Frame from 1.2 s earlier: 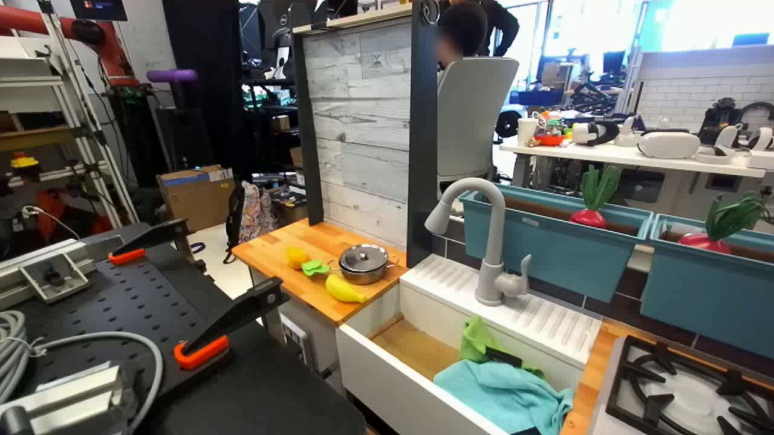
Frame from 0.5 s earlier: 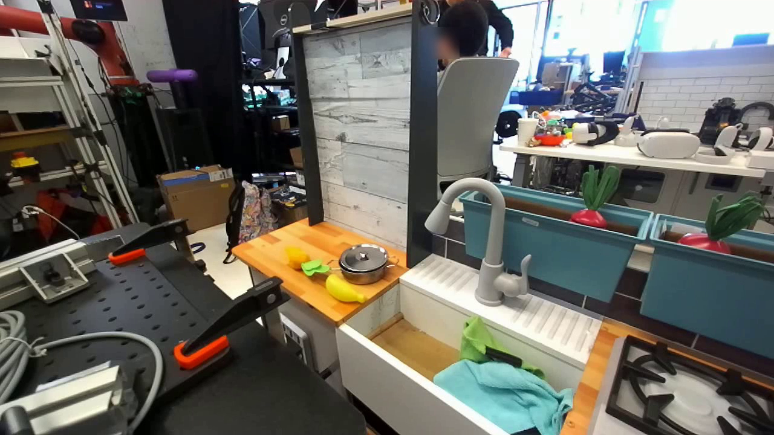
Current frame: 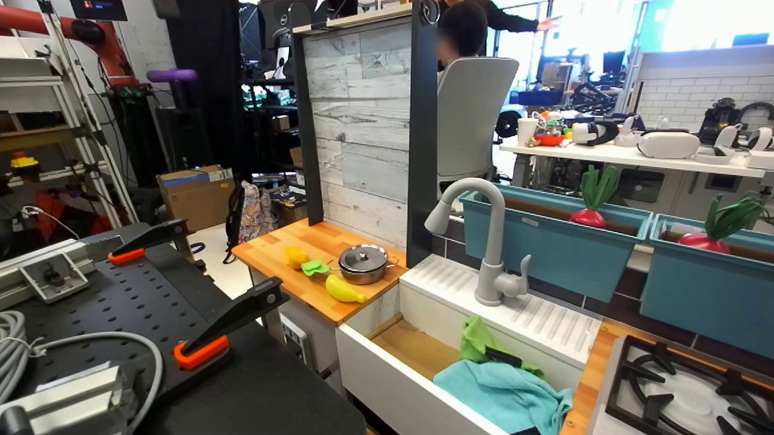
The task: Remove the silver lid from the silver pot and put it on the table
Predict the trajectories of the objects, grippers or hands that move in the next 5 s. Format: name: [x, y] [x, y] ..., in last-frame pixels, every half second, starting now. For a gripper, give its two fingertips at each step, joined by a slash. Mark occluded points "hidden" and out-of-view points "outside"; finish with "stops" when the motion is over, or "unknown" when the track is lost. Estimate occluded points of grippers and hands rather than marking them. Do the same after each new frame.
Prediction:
gripper: outside/[172, 13] [305, 101]/[272, 98] [335, 159]/[302, 145] [335, 161]/[303, 149] [334, 195]/[305, 183] [358, 227]/[329, 212] [375, 244]/[347, 229] [380, 251]/[353, 235] [374, 252]/[361, 244] [369, 250]/[363, 246] [376, 254]/[354, 241]

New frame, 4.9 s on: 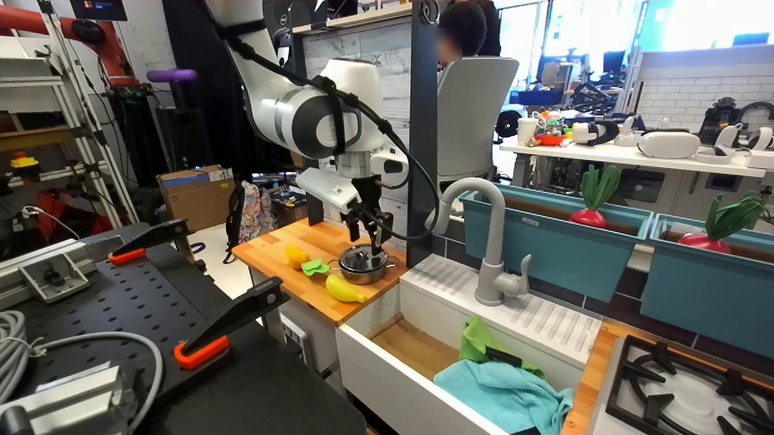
silver pot lid: [363, 257] [363, 257] [361, 257] [357, 256] [351, 246] [343, 227] [334, 221] [333, 237] [333, 249] stops
gripper: [375, 253]/[356, 241] [375, 256]/[351, 241] [368, 253]/[359, 248] [365, 253]/[360, 250] [359, 245]/[354, 242] [354, 216]/[348, 214] [341, 218]/[336, 216] [341, 237]/[335, 235] [340, 246]/[333, 243] [344, 250]/[323, 238] [348, 246]/[322, 233]

